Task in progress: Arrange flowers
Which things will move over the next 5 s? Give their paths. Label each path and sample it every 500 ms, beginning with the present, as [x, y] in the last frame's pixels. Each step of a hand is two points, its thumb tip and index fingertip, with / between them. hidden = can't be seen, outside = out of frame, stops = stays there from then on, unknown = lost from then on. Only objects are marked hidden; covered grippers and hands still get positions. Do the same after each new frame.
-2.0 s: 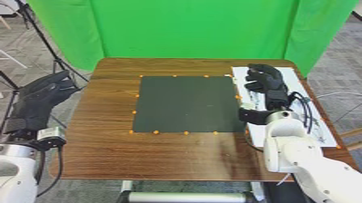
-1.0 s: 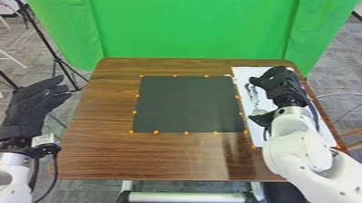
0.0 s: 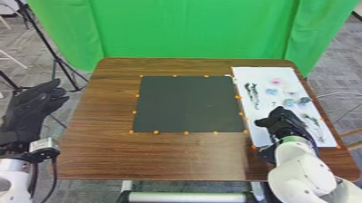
dark green leafy sprig: [270, 130] [270, 130] [270, 130] [270, 130] [270, 130] [271, 130] [273, 128] [271, 128] [266, 127] [260, 116] [238, 99]
left robot hand: [46, 95]/[59, 81] [44, 97]/[58, 82] [44, 98]/[59, 82] [44, 98]/[58, 82] [43, 97]/[57, 81] [40, 97]/[55, 81] [37, 97]/[53, 80] [37, 97]/[52, 81] [37, 98]/[52, 82] [36, 98]/[52, 81] [30, 97]/[46, 80]
right robot hand: [255, 122]/[273, 112] [262, 127]/[279, 117] [264, 133]/[280, 122] [263, 133]/[277, 123] [264, 132]/[274, 123] [264, 130]/[272, 122] [266, 128]/[273, 121] [263, 129]/[271, 121] [259, 126]/[267, 119] [254, 112]/[261, 106] [232, 96]/[239, 89]

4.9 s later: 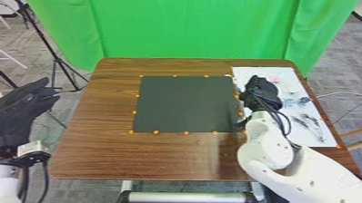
dark green leafy sprig: [245, 100] [206, 93] [178, 105] [173, 110] [168, 115] [163, 118] [159, 121] [156, 123] stops
left robot hand: [32, 96]/[48, 79] [22, 103]/[36, 86] [29, 101]/[44, 85] [40, 98]/[54, 80] [52, 94]/[63, 76] [54, 94]/[65, 76] [55, 95]/[65, 76] [52, 96]/[62, 77] [42, 103]/[53, 83] [35, 110]/[47, 90] [29, 116]/[41, 96]
right robot hand: [240, 98]/[247, 90] [200, 91]/[206, 83] [173, 104]/[178, 96] [168, 108]/[173, 101] [164, 113]/[168, 106] [160, 116]/[163, 109] [155, 119]/[158, 112] [146, 118]/[154, 107] [133, 112]/[145, 99] [150, 104]/[161, 90] [175, 96]/[184, 81]

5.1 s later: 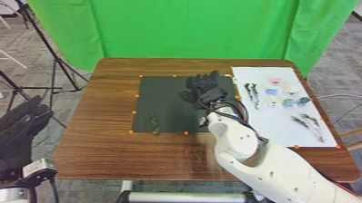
branching stem with light green buds: [309, 126] [309, 126] [309, 126] [309, 126] hidden hidden hidden [309, 126] [310, 126] [312, 126] [303, 116]
left robot hand: [28, 117]/[40, 98] [33, 117]/[45, 98] [37, 117]/[48, 98] [43, 115]/[53, 96] [37, 117]/[48, 98] [37, 115]/[48, 96] [40, 115]/[50, 95] [40, 114]/[51, 94] [38, 114]/[49, 95] stops
right robot hand: [180, 94]/[189, 80] [226, 87]/[238, 73] [251, 95]/[262, 82] [257, 98]/[268, 85] [276, 97]/[287, 84] [285, 113]/[296, 100] [292, 116]/[303, 104] [299, 119]/[309, 108] [301, 123]/[310, 112] [303, 123]/[310, 114] [295, 113]/[302, 105]

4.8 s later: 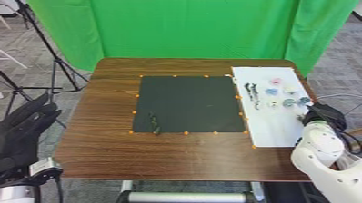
branching stem with light green buds: [312, 124] [289, 103] [247, 89] [204, 94] [186, 105] [181, 115] [177, 117] stops
left robot hand: [37, 114]/[48, 95] [36, 114]/[47, 94] [36, 113]/[47, 93] [39, 111]/[50, 91] [45, 107]/[56, 88] [52, 102]/[62, 84] stops
right robot hand: [304, 121]/[311, 113] [283, 102]/[290, 94] [243, 89]/[250, 82] [201, 94]/[207, 87] [184, 105]/[189, 98] [179, 114]/[183, 107] [175, 116]/[179, 109] [170, 116]/[174, 109] [171, 115]/[176, 108] [170, 114]/[177, 106] [167, 113]/[176, 105]

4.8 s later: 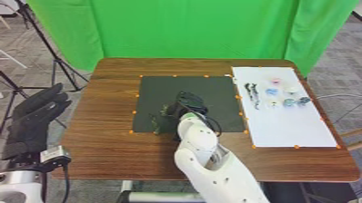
left robot hand: [54, 104]/[62, 85] [53, 105]/[61, 85] [52, 106]/[60, 86] [49, 107]/[58, 87] [48, 108]/[57, 88] [48, 109]/[57, 89] [49, 109]/[57, 90] [47, 110]/[56, 90] [47, 108]/[56, 88] [50, 109]/[59, 89] [51, 108]/[61, 88]
right robot hand: [167, 112]/[176, 105] [166, 114]/[176, 106] [166, 115]/[177, 107] [168, 115]/[180, 107] [170, 114]/[183, 104] [173, 111]/[185, 99] [176, 108]/[187, 94] [190, 93]/[203, 79] [219, 83]/[233, 70] [241, 80]/[253, 68] [247, 85]/[257, 71]

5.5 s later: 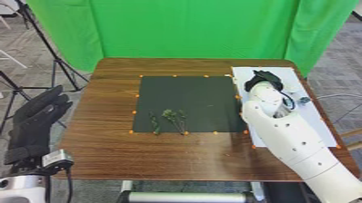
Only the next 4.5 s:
forked dark green sprig: hidden hidden [253, 95] [253, 94] [252, 93] [245, 84] [236, 72] [226, 68] [216, 91] [210, 107]
left robot hand: [53, 107]/[62, 87] [53, 106]/[62, 86] [53, 105]/[62, 85] [52, 106]/[61, 86] [52, 108]/[61, 88] [51, 108]/[60, 88] [50, 109]/[59, 88] [47, 109]/[55, 89] stops
right robot hand: [245, 87]/[255, 73] [247, 90]/[255, 77] [248, 91]/[255, 79] [249, 91]/[254, 80] [247, 90]/[252, 82] [242, 82]/[247, 74] [236, 71]/[242, 63] [227, 69]/[235, 60] [217, 92]/[225, 84] [212, 107]/[219, 98]

